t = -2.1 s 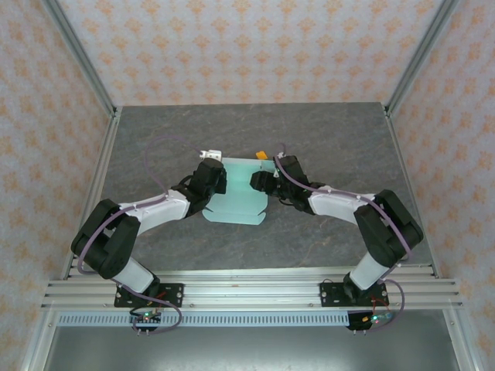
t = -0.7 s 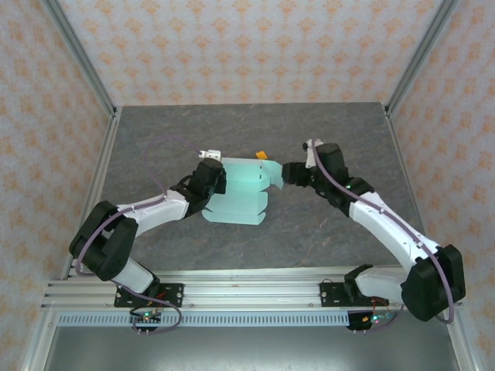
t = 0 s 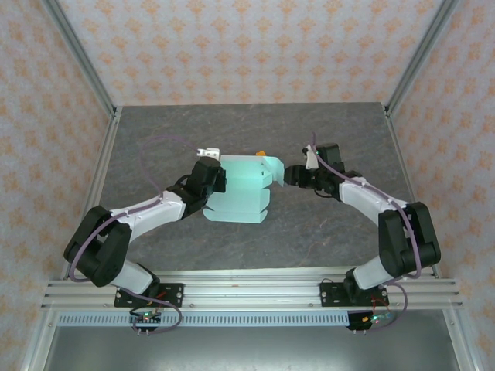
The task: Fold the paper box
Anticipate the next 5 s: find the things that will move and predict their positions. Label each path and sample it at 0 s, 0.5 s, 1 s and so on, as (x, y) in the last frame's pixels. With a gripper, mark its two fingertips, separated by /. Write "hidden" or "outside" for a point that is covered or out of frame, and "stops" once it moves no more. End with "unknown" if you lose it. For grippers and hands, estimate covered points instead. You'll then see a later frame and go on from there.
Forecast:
robot's left gripper: (217, 170)/(218, 170) (217, 171)/(218, 171) (218, 172)/(219, 172) (218, 172)/(219, 172) (216, 171)/(217, 171) (216, 171)/(217, 171) (215, 171)/(216, 171) (216, 172)/(217, 172) (217, 171)/(218, 171) (215, 168)/(216, 168) (213, 161)/(214, 161)
robot's right gripper: (285, 175)/(296, 177) (272, 181)/(280, 179) (268, 181)/(276, 179) (266, 177)/(273, 175) (264, 174)/(271, 172) (263, 173)/(272, 172) (263, 170)/(276, 169) (269, 179)/(286, 182) (267, 193)/(272, 197) (269, 186)/(269, 186) (267, 179)/(267, 179)

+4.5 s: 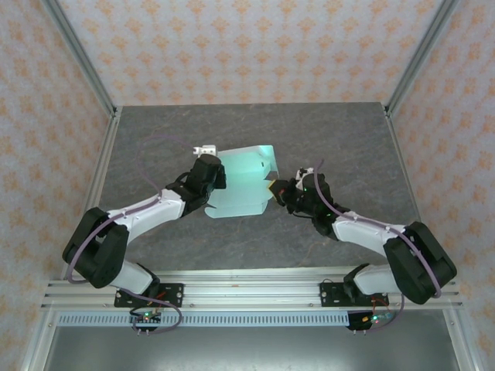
robot's right gripper: (269, 186)/(269, 186) (267, 179)/(267, 179) (276, 172)/(279, 177) (295, 151)/(305, 154) (273, 168)/(282, 166) (263, 170)/(271, 166) (260, 169)/(266, 166) (256, 165)/(263, 161) (258, 159)/(262, 157) (260, 156)/(263, 155) (264, 152)/(267, 151)

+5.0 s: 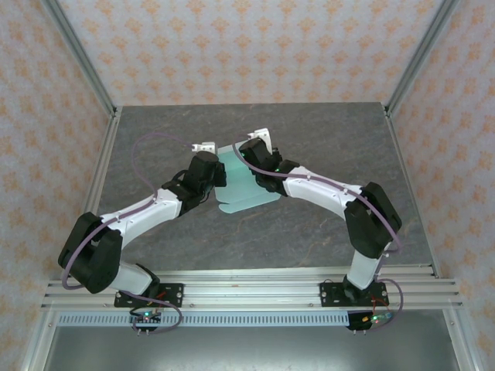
mint green paper box: (244, 178) (241, 182) (238, 186) (236, 189) (237, 188) (238, 188) (238, 188) (237, 189) (237, 189) (236, 189) (238, 193)
robot's right gripper: (264, 152)/(267, 151) (260, 158)/(271, 155) (251, 165)/(265, 160) (267, 158)/(280, 154) (259, 175)/(264, 173) (256, 175)/(258, 175) (252, 175)/(260, 172) (257, 170)/(270, 166) (257, 171)/(262, 170) (253, 173)/(265, 170) (267, 159)/(281, 155)

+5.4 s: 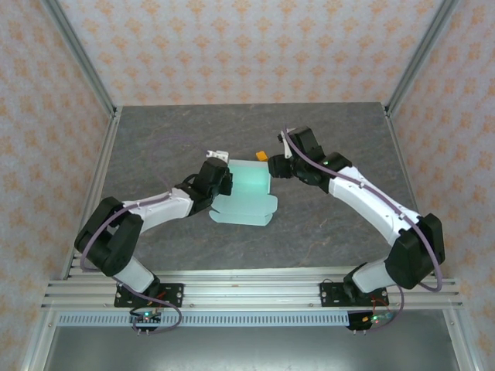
mint green paper box: (244, 193) (238, 196) (236, 199) (243, 198) (248, 196) (248, 196) (243, 192) (235, 186) stops
robot's left gripper: (224, 174)/(225, 174) (220, 180)/(222, 180) (219, 185)/(221, 186) (233, 180)/(235, 182) (242, 177)/(246, 184) (224, 131)/(235, 138) (168, 171)/(183, 169) (167, 199)/(180, 194) (170, 199)/(183, 194) (173, 200)/(186, 196) (174, 202)/(187, 198)
robot's right gripper: (273, 164)/(287, 161) (276, 163)/(290, 160) (283, 171)/(298, 168) (290, 181)/(304, 178) (293, 187)/(308, 186) (281, 203)/(291, 202) (256, 214)/(265, 213) (265, 192)/(275, 190) (259, 192)/(266, 190) (259, 191)/(262, 190) (260, 190)/(262, 190)

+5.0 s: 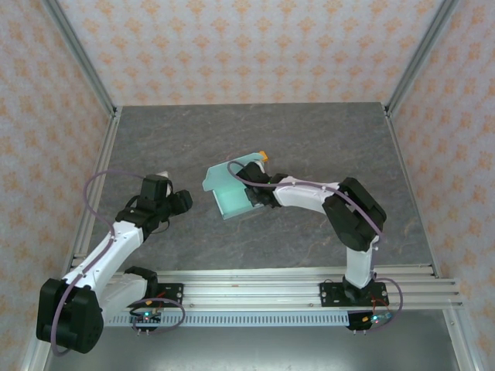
robot's left gripper: (174, 202)/(187, 198) (178, 206)/(191, 202) (180, 206)/(194, 203) (182, 207)/(196, 204) (188, 203)/(203, 201) (186, 200)/(202, 198) (185, 201)/(201, 198) (186, 202)/(201, 199) (186, 201)/(201, 199) (189, 197)/(207, 195) (183, 197)/(206, 193)
robot's right gripper: (260, 190)/(262, 190) (266, 188)/(267, 188) (263, 190)/(266, 189) (257, 187)/(267, 184) (276, 169)/(291, 169) (273, 149)/(285, 151) (261, 149)/(273, 149) (255, 157)/(267, 154) (261, 157)/(269, 155) (282, 158)/(288, 157) (262, 182)/(268, 181)

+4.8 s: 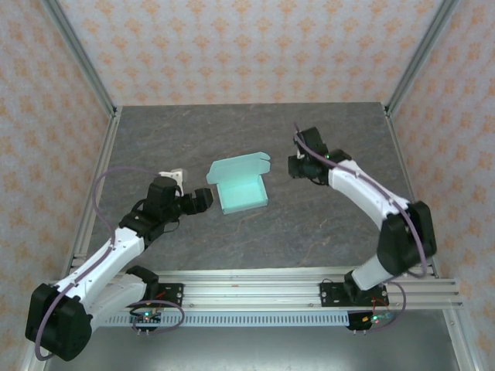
mint green paper box: (240, 182) (240, 181) (240, 180) (240, 180) (240, 180) (238, 179) (235, 173) stops
small orange block: hidden hidden hidden (246, 192) (246, 192) (244, 192) (239, 188) (238, 185) stops
robot's left gripper: (187, 196)/(209, 193) (177, 200)/(201, 194) (173, 200)/(198, 194) (176, 194)/(200, 189) (189, 182)/(212, 185) (195, 177)/(216, 181) (205, 173)/(214, 174) (187, 162)/(206, 165) (200, 152)/(220, 158) (210, 155)/(218, 158) (213, 157)/(215, 157)
robot's right gripper: (293, 167)/(300, 166) (244, 189)/(250, 187) (240, 192)/(250, 188) (253, 183)/(265, 178) (265, 165)/(277, 159) (258, 163)/(264, 158) (259, 163)/(262, 161) (260, 162)/(265, 158) (261, 160)/(267, 156) (263, 159)/(265, 157) (261, 159)/(261, 158)

